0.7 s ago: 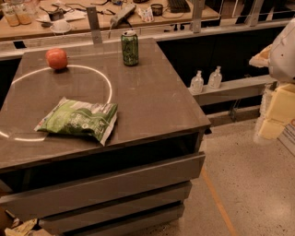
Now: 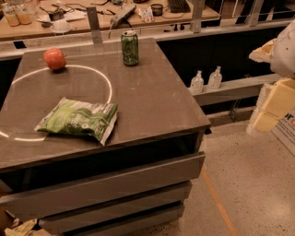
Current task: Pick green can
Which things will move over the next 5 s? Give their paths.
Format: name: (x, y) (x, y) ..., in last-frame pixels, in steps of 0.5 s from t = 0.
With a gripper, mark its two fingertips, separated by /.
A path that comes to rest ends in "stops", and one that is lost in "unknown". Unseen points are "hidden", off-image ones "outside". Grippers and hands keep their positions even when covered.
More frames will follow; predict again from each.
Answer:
green soda can: (130, 48) (130, 48) (130, 48) (130, 48) (130, 48) (130, 48) (130, 48) (130, 48) (130, 48) (129, 48) (127, 38)
robot gripper: (251, 133)/(250, 56) (217, 99)/(235, 38) (205, 87)/(229, 32) (202, 85)/(229, 31) (186, 78)/(215, 31) (165, 70)/(194, 30) (144, 61)/(172, 29) (130, 58)/(156, 29) (121, 55)/(145, 30) (121, 51)/(132, 38) (121, 39)/(130, 29)

